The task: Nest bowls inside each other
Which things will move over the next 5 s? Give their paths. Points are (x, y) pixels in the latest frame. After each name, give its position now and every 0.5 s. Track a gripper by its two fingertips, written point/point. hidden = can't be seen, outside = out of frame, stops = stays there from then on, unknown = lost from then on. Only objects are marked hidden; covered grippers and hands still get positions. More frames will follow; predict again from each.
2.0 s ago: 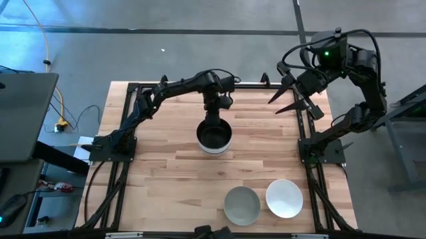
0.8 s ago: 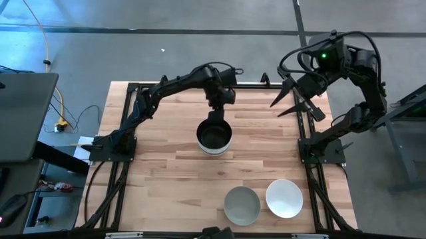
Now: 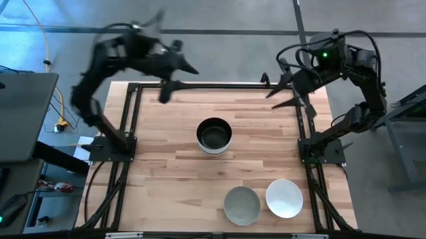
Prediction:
robot's left gripper: (199, 74)/(196, 87) (155, 80)/(151, 95) (152, 104)/(148, 117) (153, 116)/(149, 128) (162, 121)/(158, 133) (164, 121)/(161, 132) stops
robot's right gripper: (271, 108)/(266, 99) (282, 95)/(278, 85) (291, 116)/(287, 107) (288, 127)/(285, 119) (286, 141)/(283, 136) (282, 156)/(281, 153) (285, 159)/(285, 155) (283, 164)/(284, 160) (287, 175)/(287, 169) (284, 181)/(285, 175) (282, 181)/(282, 179)

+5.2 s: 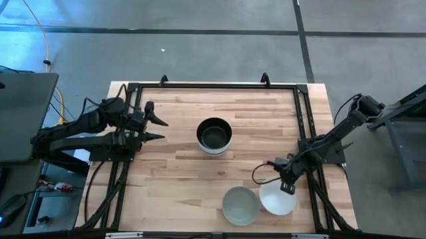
white bowl: (278, 196) (276, 191) (270, 172) (253, 143) (231, 129) (216, 125) (213, 127) (215, 131) stops
robot's left gripper: (169, 126)/(165, 136) (169, 117)/(166, 128) (168, 117)/(166, 128) (167, 114)/(165, 126) (168, 114)/(165, 126) (168, 114)/(165, 126) (168, 115)/(165, 126) (168, 115)/(165, 126) (168, 116)/(166, 127) (168, 116)/(166, 127) (174, 123)/(171, 133)
robot's right gripper: (281, 181)/(281, 180) (278, 176)/(278, 176) (273, 155)/(273, 155) (264, 130)/(264, 130) (243, 115)/(243, 115) (228, 113)/(228, 113) (225, 114)/(225, 114) (224, 118)/(224, 118) (225, 123)/(225, 123) (224, 123)/(226, 120) (226, 130)/(227, 127)

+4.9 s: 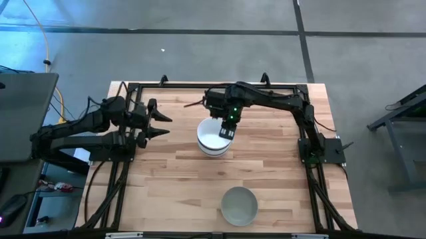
grey bowl: (240, 206) (240, 206) (240, 206) (240, 206) (240, 206) (240, 206) (240, 206) (240, 206) (240, 201) (241, 189) (247, 159)
robot's left gripper: (172, 121)/(170, 131) (178, 131)/(175, 141) (179, 132)/(176, 142) (178, 123)/(178, 133) stops
robot's right gripper: (228, 129)/(229, 125) (228, 141)/(228, 137) (240, 166)/(240, 162) (243, 181)/(244, 176) (245, 188)/(248, 184) (247, 193)/(249, 189) (249, 191)/(251, 187) (248, 189)/(249, 187) (248, 183)/(248, 183) (248, 171)/(248, 171) (257, 145)/(257, 145)

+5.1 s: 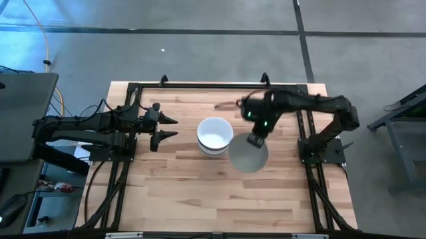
grey bowl: (248, 153) (235, 129) (224, 126) (221, 127) (219, 127) (218, 127) (218, 127) (217, 128) stops
robot's left gripper: (178, 123)/(178, 132) (178, 123)/(178, 132) (178, 124)/(178, 134) (178, 124)/(178, 134) (177, 124)/(178, 134) (178, 124)/(178, 134) (179, 124)/(179, 134) (181, 125)/(181, 134) (170, 120)/(171, 130) (167, 120)/(167, 129) (166, 121)/(167, 131)
robot's right gripper: (257, 137)/(257, 137) (244, 116)/(244, 116) (233, 112)/(233, 112) (229, 113)/(229, 113) (226, 113)/(226, 113) (229, 114)/(229, 114) (226, 113)/(226, 113) stops

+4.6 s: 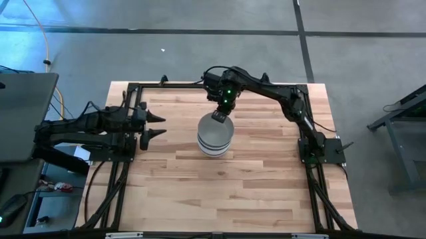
robot's left gripper: (166, 121)/(167, 130) (166, 121)/(167, 131) (166, 121)/(167, 131) (166, 121)/(167, 131) (166, 121)/(167, 131) (166, 121)/(167, 130) (168, 118)/(168, 128) (164, 117)/(163, 128) (152, 117)/(149, 129) (137, 116)/(133, 129) (132, 104)/(131, 118)
robot's right gripper: (224, 116)/(224, 116) (224, 116)/(224, 116) (223, 118)/(223, 118) (222, 122)/(222, 122) (221, 124)/(222, 122) (221, 123)/(223, 119) (224, 125)/(224, 119) (245, 124)/(242, 117) (277, 125)/(275, 117) (310, 119)/(307, 111) (325, 115)/(323, 107)

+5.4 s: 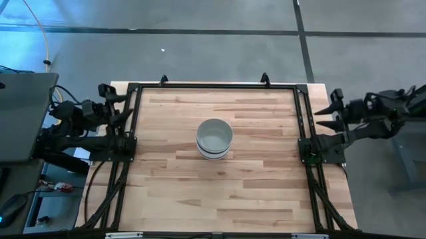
robot's left gripper: (131, 96)/(134, 108) (132, 96)/(135, 108) (134, 98)/(136, 111) (134, 99)/(136, 111) (135, 100)/(136, 112) (136, 101)/(137, 114) (140, 110)/(141, 122) (148, 111)/(149, 123) (156, 120)/(156, 132) (164, 125)/(164, 135) (169, 129)/(168, 139)
robot's right gripper: (314, 123)/(312, 115) (307, 115)/(308, 108) (305, 110)/(306, 103) (294, 116)/(295, 109) (291, 113)/(293, 107) (279, 122)/(281, 116) (274, 126)/(275, 120) (273, 128)/(274, 122) (273, 131)/(273, 125) (270, 135)/(270, 129) (269, 140)/(268, 134)

